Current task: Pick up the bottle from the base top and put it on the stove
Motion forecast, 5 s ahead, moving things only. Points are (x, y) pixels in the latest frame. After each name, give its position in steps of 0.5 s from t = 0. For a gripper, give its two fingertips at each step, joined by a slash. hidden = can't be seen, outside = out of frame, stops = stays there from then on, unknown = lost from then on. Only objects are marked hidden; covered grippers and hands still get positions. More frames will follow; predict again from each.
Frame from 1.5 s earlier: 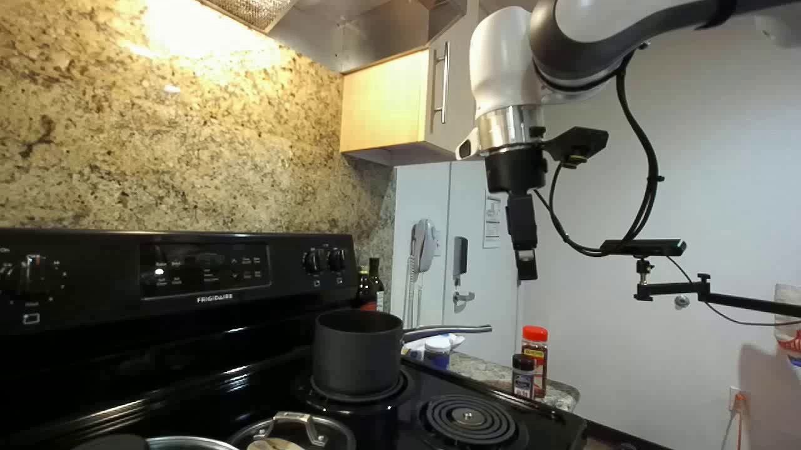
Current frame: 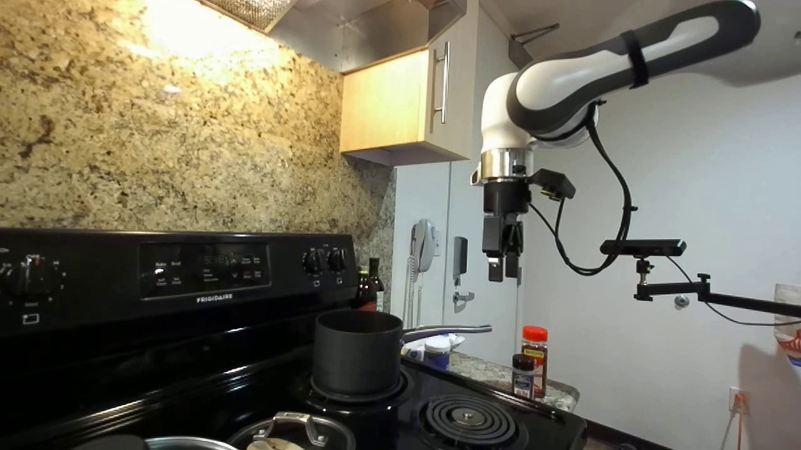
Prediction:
black two-finger gripper: (496, 280)/(512, 276) (503, 293)/(520, 288) (510, 308)/(528, 301) (515, 327)/(532, 317) (511, 335)/(529, 325) (506, 340)/(525, 331) (508, 348)/(528, 340) (510, 357)/(530, 350) (512, 361)/(529, 356) (514, 366)/(528, 362) (517, 350)/(530, 348)

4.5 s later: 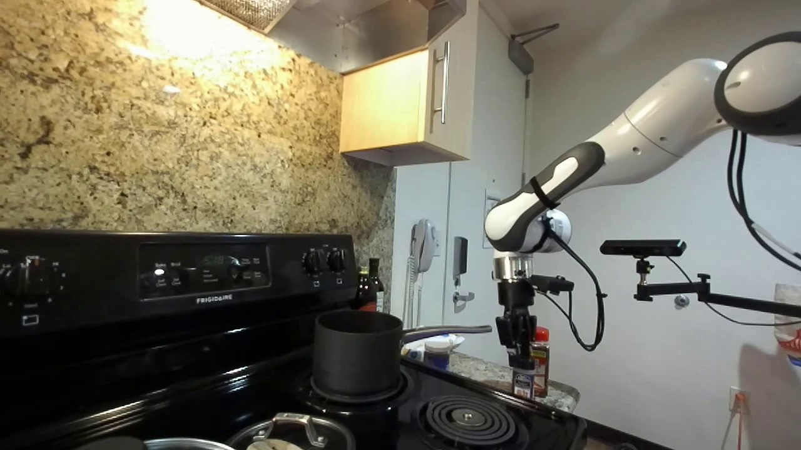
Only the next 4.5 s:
purple-labeled spice bottle with black cap: (523, 378) (524, 365) (528, 340) (535, 352) (538, 373) (539, 391) stops
black two-finger gripper: (514, 366)/(528, 363) (517, 348)/(530, 347) (523, 320)/(535, 319) (530, 330)/(540, 328) (532, 351)/(542, 347) (533, 369)/(543, 364) (534, 379)/(546, 365) (539, 381)/(549, 368) (537, 349)/(547, 340) (533, 310)/(543, 303)

